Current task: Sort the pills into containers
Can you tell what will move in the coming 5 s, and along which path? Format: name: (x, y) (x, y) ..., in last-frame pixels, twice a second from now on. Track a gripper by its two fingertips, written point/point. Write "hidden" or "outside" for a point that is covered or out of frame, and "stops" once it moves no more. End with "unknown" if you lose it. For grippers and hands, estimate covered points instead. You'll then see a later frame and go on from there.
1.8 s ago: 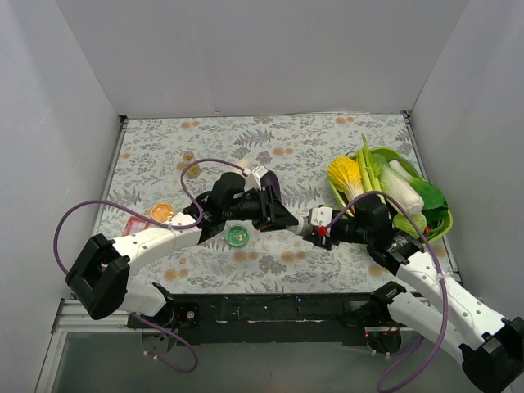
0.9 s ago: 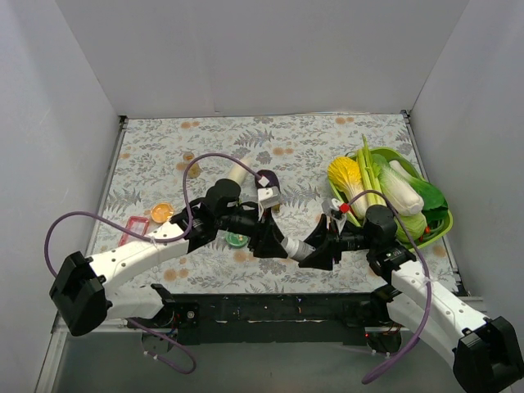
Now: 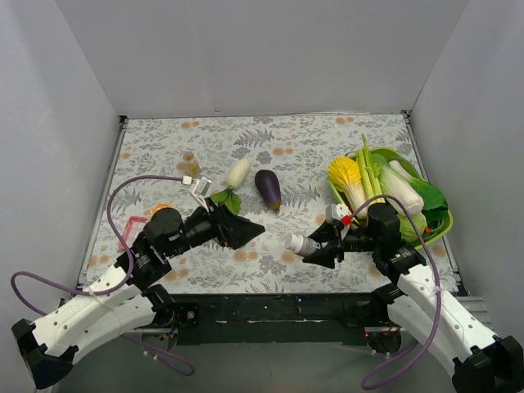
white pill bottle: (301, 246) (304, 238) (307, 233) (307, 233) (306, 232) (306, 231) (304, 238) (301, 246) (303, 241) stops
robot's left gripper: (250, 220)/(265, 226) (261, 227)/(275, 224) (276, 235)/(290, 222) (286, 240)/(302, 228) (285, 238)/(299, 227) (290, 235)/(299, 227) (292, 236)/(297, 235) (278, 234)/(291, 252) (273, 233)/(288, 234) (288, 234)/(301, 226) (293, 233)/(298, 230)
robot's right gripper: (302, 257)/(302, 241) (309, 246)/(311, 228) (309, 242)/(311, 224) (309, 241)/(311, 223) (306, 243)/(308, 225) (305, 243)/(307, 225) (303, 246)/(305, 228) (300, 262)/(299, 248) (302, 249)/(302, 232) (305, 247)/(306, 228) (305, 247)/(306, 229)

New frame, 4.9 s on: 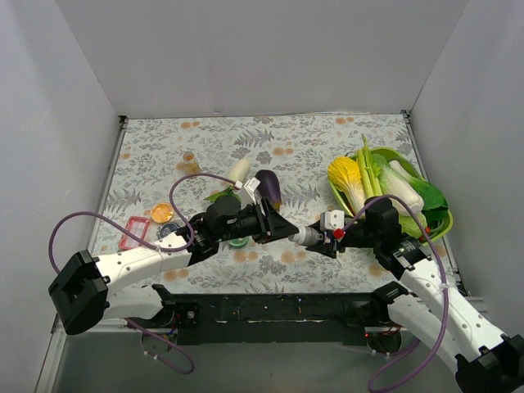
white pill bottle: (305, 237) (301, 243) (298, 248) (299, 241) (300, 237) (300, 237) (301, 238) (297, 245) (298, 247) stops
robot's left gripper: (292, 233)/(298, 230) (290, 239)/(295, 244) (268, 218)/(280, 241) (274, 236)/(291, 228) (285, 231)/(297, 221) (282, 235)/(295, 227) (291, 237)/(296, 234) (280, 247)/(283, 254) (267, 227)/(279, 247) (282, 242)/(294, 245) (290, 244)/(293, 245)
robot's right gripper: (305, 247)/(306, 228) (300, 255)/(301, 239) (299, 262)/(297, 249) (300, 247)/(301, 229) (301, 250)/(302, 232) (301, 249)/(302, 231) (301, 249)/(302, 231) (295, 260)/(294, 246) stops

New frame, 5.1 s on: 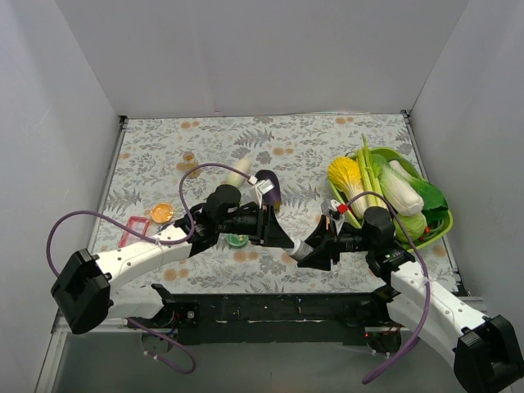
white pill bottle: (299, 250) (270, 229) (214, 205) (178, 190) (178, 189) stops
robot's left gripper: (289, 244)/(294, 245) (263, 230)/(269, 230) (198, 184)/(208, 181) (170, 189)/(180, 186) (166, 182)/(185, 177) (203, 208)/(208, 205) (216, 223)/(219, 221) (223, 224)/(226, 222) (226, 224)/(229, 222) (230, 224)/(232, 222) (236, 228)/(238, 226)
robot's right gripper: (297, 262)/(296, 249) (297, 262)/(297, 236) (299, 256)/(302, 228) (304, 255)/(308, 229) (306, 260)/(307, 233) (300, 265)/(294, 245) (281, 249)/(280, 247) (273, 245)/(273, 244) (266, 237)/(266, 237) (257, 238)/(257, 238) (256, 239)/(256, 239)

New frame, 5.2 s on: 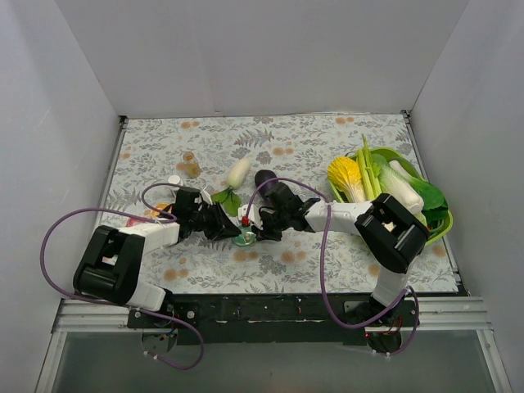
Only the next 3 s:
robot's left gripper: (238, 233)/(241, 232) (236, 231)/(240, 228) (237, 223)/(240, 221) (242, 229)/(244, 227) (241, 227)/(244, 225) (206, 170)/(229, 168) (181, 173)/(208, 171)
robot's right gripper: (257, 239)/(257, 239) (262, 240)/(262, 240) (245, 227)/(245, 227) (247, 234)/(247, 234) (250, 236)/(250, 235) (277, 202)/(281, 180) (320, 158)/(346, 139)

